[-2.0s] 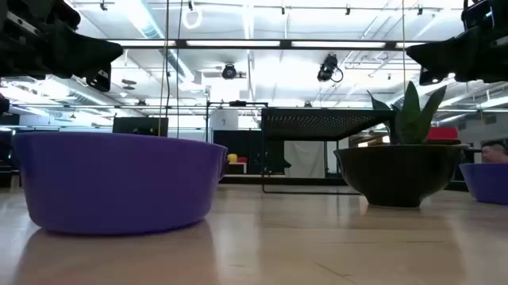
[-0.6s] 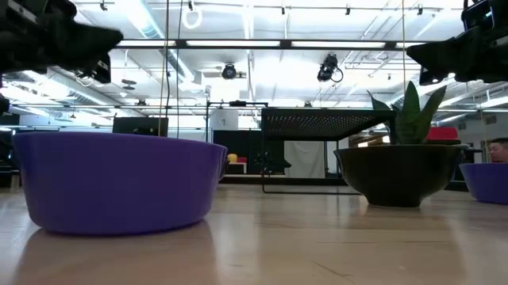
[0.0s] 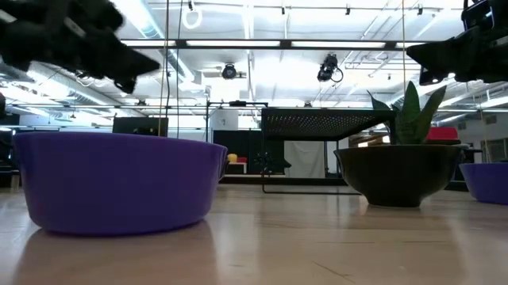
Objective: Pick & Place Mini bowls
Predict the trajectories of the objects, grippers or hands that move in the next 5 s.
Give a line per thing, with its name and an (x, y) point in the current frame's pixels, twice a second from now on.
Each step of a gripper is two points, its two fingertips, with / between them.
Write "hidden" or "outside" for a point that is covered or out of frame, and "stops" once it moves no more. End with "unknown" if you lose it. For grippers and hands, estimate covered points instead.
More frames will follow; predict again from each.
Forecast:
small purple bowl: hidden hidden hidden hidden hidden (229, 59) (291, 73) (306, 102) hidden hidden hidden
robot's left gripper: (162, 71)/(160, 70) (154, 139)/(129, 138) (156, 175)/(142, 181) (159, 170)/(153, 171) (154, 172)/(152, 173) (200, 73)/(199, 73) (304, 61)/(304, 61) (310, 108)/(310, 108) (309, 108)/(309, 109) (309, 108)/(310, 108) (299, 101)/(301, 100)

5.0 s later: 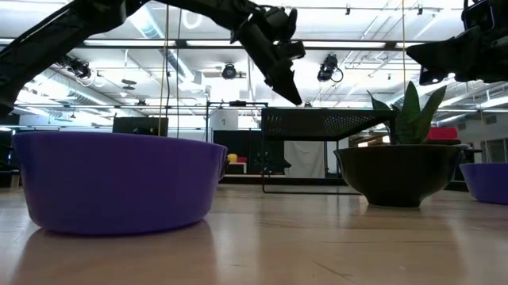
robot's left gripper: (299, 101)/(301, 100) (277, 63)/(275, 58) (227, 49)/(227, 47) (201, 64)/(201, 63) (193, 56)/(192, 55) stops
robot's right gripper: (408, 52)/(408, 52) (408, 52)/(408, 52) (408, 52)/(408, 52) (412, 16)/(411, 17) outside outside outside outside outside outside outside

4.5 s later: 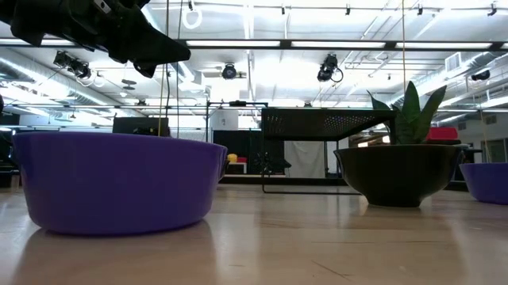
small red bowl: hidden hidden hidden (370, 18) (325, 70) (334, 97) (338, 102) stops
robot's right gripper: outside outside outside outside (334, 57)/(334, 57) (349, 91)/(349, 91) (349, 93)/(348, 93) (345, 94)/(343, 94) (348, 81)/(343, 77) (401, 45)/(378, 58) (437, 149)/(403, 148)

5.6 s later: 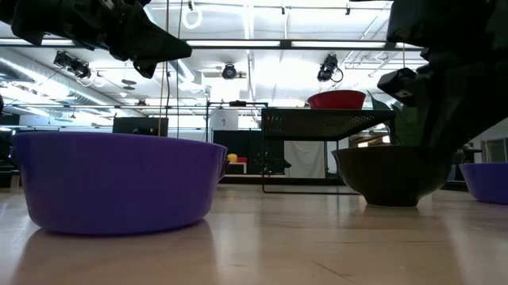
small black bowl: (395, 175) (327, 91) (287, 49) (289, 70) (291, 92) stops
small purple bowl: (502, 184) (502, 184) (502, 184) (502, 184) (502, 184) (502, 184) (502, 184) (502, 184) (502, 184) (502, 184) (472, 160)
robot's right gripper: (420, 163)/(415, 162) (362, 39)/(361, 39) (286, 55)/(285, 55) (290, 75)/(290, 75) (294, 87)/(294, 87) (294, 86)/(292, 83) (302, 18)/(299, 21) outside outside outside outside

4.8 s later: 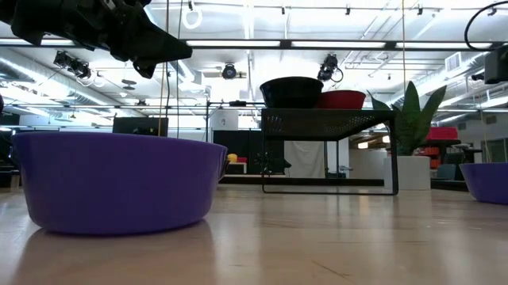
small purple bowl: (502, 184) (428, 125) (353, 66) (279, 7) (297, 59) hidden hidden hidden hidden hidden hidden
robot's right gripper: outside outside outside outside (292, 48)/(292, 48) (291, 78)/(291, 78) (294, 89)/(294, 89) (295, 94)/(295, 94) (295, 99)/(296, 99) (296, 100)/(296, 100) (294, 107)/(295, 107)

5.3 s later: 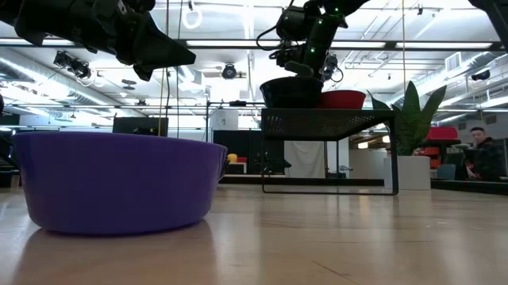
robot's left gripper: (195, 58)/(195, 57) (195, 58)/(195, 57) (189, 52)/(188, 50) outside outside outside outside outside outside outside outside
robot's right gripper: (294, 106)/(296, 106) (294, 82)/(297, 83) (269, 42)/(270, 43) outside (345, 75)/(344, 76) (322, 74)/(321, 74) (305, 86)/(305, 86) (300, 89)/(300, 89) (301, 87)/(301, 88) (362, 27)/(361, 28) (404, 30)/(403, 32)

